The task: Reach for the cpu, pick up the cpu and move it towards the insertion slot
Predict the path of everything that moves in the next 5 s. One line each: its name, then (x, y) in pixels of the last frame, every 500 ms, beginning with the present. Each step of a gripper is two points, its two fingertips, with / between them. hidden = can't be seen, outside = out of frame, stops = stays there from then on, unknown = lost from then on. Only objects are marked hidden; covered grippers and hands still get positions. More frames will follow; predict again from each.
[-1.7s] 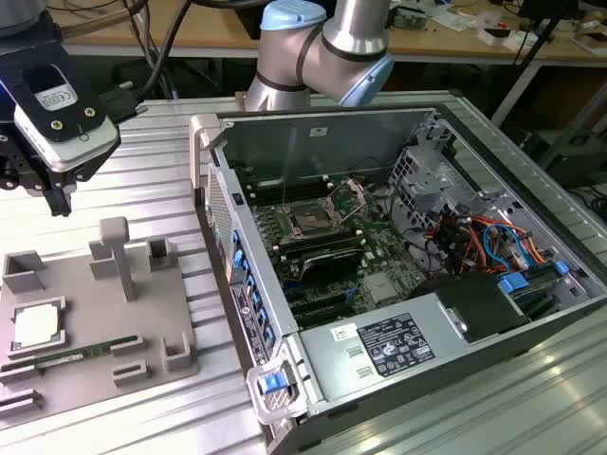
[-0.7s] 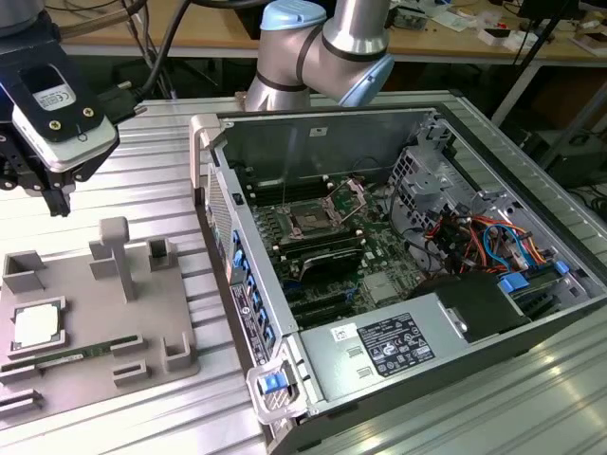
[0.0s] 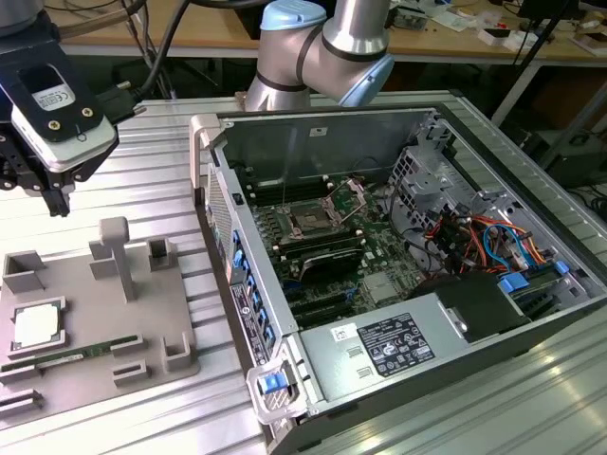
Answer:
gripper: (67, 221)/(67, 221) (66, 221)/(65, 221) (59, 222)/(58, 222) (52, 223)/(52, 223) (44, 225)/(43, 225) (39, 226)/(38, 226) (33, 227)/(32, 227) (26, 228)/(25, 228) (21, 229)/(20, 229) (15, 230)/(14, 230) (12, 230)/(12, 230)

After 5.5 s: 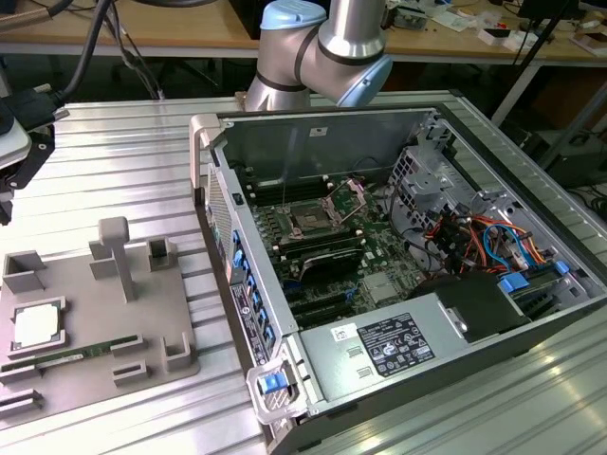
gripper: (12, 230)/(12, 230) (12, 231)/(11, 231) (8, 235)/(8, 235) (18, 238)/outside (32, 234)/outside (32, 235)/outside (28, 236)/outside (27, 236)/outside (28, 238)/outside (29, 240)/outside (31, 244)/outside

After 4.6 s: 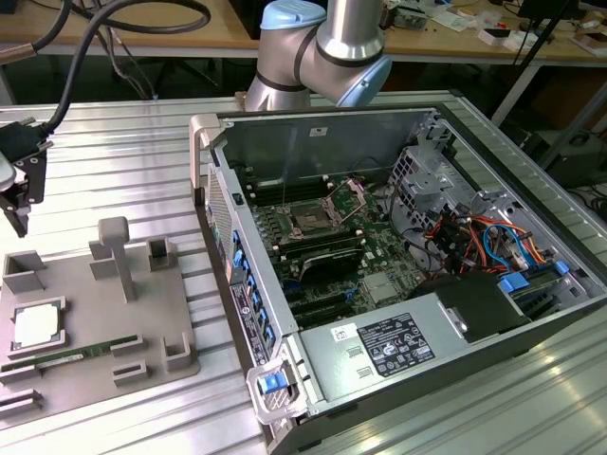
gripper: (30, 241)/outside (32, 246)/outside (33, 248)/outside (35, 251)/outside (36, 254)/outside (37, 260)/outside (37, 261)/outside (37, 261)/outside (38, 263)/outside (40, 266)/outside (43, 271)/outside

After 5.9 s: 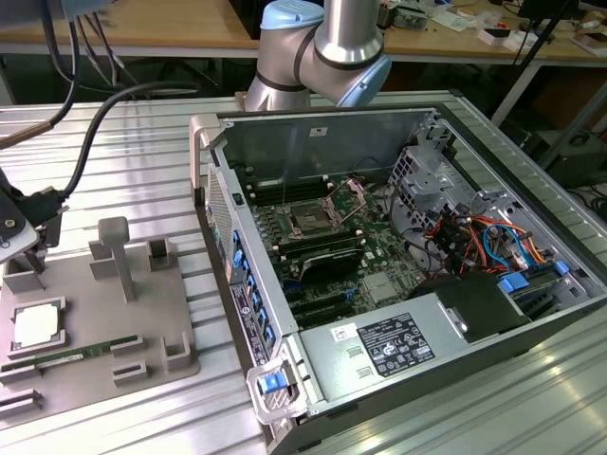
gripper: (46, 276)/outside (48, 279)/(1, 290) (51, 283)/(4, 294) (52, 285)/(6, 296) (52, 287)/(7, 297) (54, 291)/(8, 302) (55, 295)/(10, 305) stops

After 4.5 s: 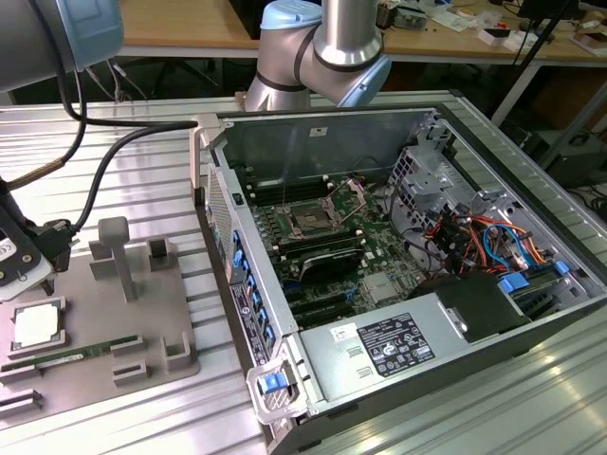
gripper: (56, 297)/(11, 307) (56, 297)/(12, 308) (56, 298)/(12, 308) (57, 299)/(13, 309) (59, 302)/(15, 312) (61, 306)/(17, 317) (61, 306)/(17, 317) (66, 310)/(16, 322) (69, 315)/(15, 329) (71, 319)/(16, 334) (72, 323)/(18, 337)

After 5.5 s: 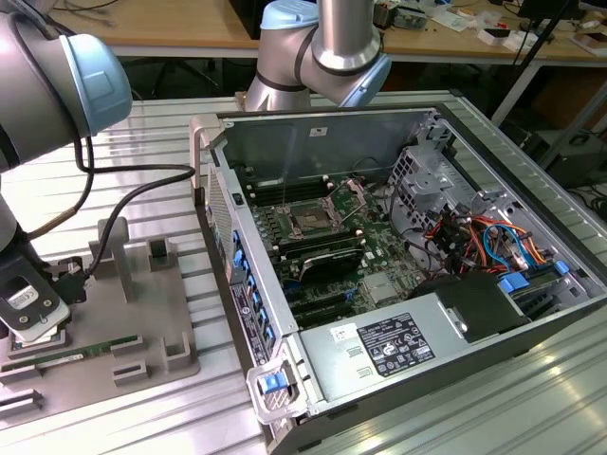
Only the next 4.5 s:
square silver CPU: (36, 325) (35, 324) (35, 323) (35, 323) (34, 322) (33, 321) (32, 319) (32, 318) (28, 312) (25, 308)
gripper: (73, 324)/(19, 338) (68, 326)/(25, 338) (67, 326)/(26, 337) (67, 326)/(26, 337) (67, 326)/(25, 337) (65, 324)/(23, 335) (64, 322)/(21, 332) (64, 321)/(21, 332) (60, 316)/(16, 327) (58, 312)/(13, 323)

